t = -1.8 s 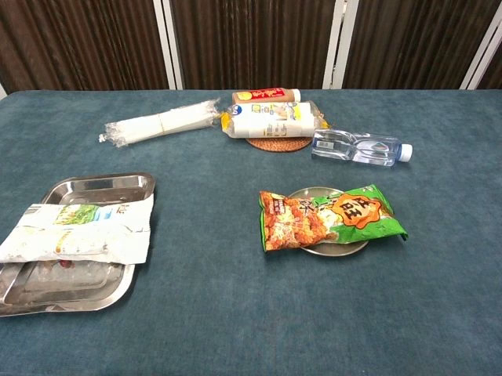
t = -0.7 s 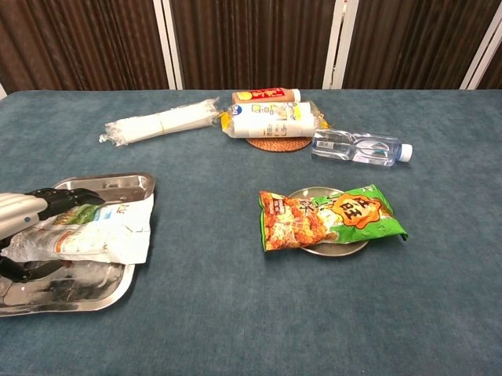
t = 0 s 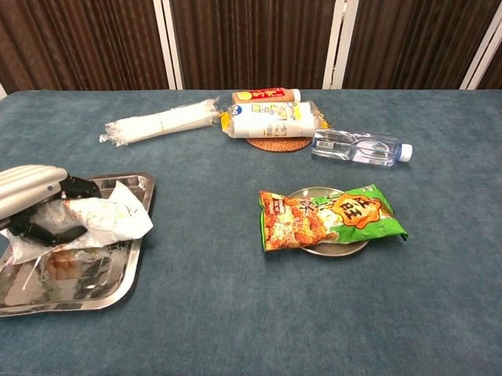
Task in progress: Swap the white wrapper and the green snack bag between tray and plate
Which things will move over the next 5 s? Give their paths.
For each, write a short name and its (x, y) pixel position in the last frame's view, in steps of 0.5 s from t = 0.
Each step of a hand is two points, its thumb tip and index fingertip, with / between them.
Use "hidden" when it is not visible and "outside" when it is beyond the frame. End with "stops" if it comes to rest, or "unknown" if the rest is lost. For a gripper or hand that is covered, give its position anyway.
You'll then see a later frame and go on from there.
white wrapper: (79, 222) (163, 160) (227, 160) stops
green snack bag: (328, 219) (328, 219) (328, 219) (328, 219) (328, 219) (328, 219) (325, 217) (315, 204) (227, 255) (226, 269) (226, 275)
left robot hand: (85, 230)/(100, 196) (169, 167)/(182, 137) (228, 162)/(253, 129) (218, 177)/(248, 128) outside outside outside outside outside outside outside
right robot hand: outside outside outside outside (500, 219)/(458, 150) (393, 236)/(355, 168) (348, 240)/(324, 191) (333, 222)/(329, 193) (253, 267)/(240, 233) (295, 212)/(266, 132) (278, 180)/(252, 98)

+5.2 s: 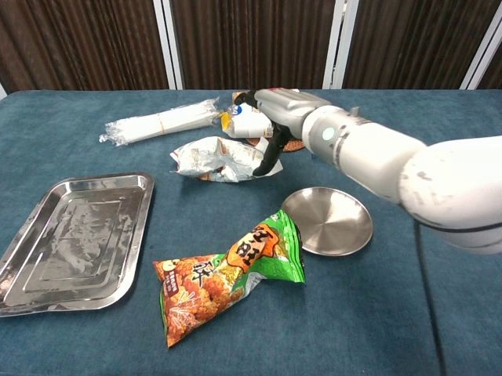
white wrapper: (227, 160) (224, 162) (223, 158) (279, 153) (341, 185) (334, 198) (334, 198) (334, 198) (334, 198) (334, 201) (335, 204)
green snack bag: (226, 275) (226, 275) (226, 275) (226, 275) (226, 275) (225, 276) (225, 276) (225, 276) (225, 276) (215, 272) (175, 252)
left robot hand: outside outside outside outside outside outside (9, 280)/(73, 173) (202, 321)/(258, 216) (242, 313)/(282, 229) (228, 295)/(264, 233) (196, 260)/(226, 219)
right robot hand: (255, 174)/(235, 103) (226, 192)/(215, 140) (221, 166)/(219, 132) (271, 158)/(268, 122) (338, 195)/(320, 142) (344, 215)/(309, 138) outside outside outside outside outside

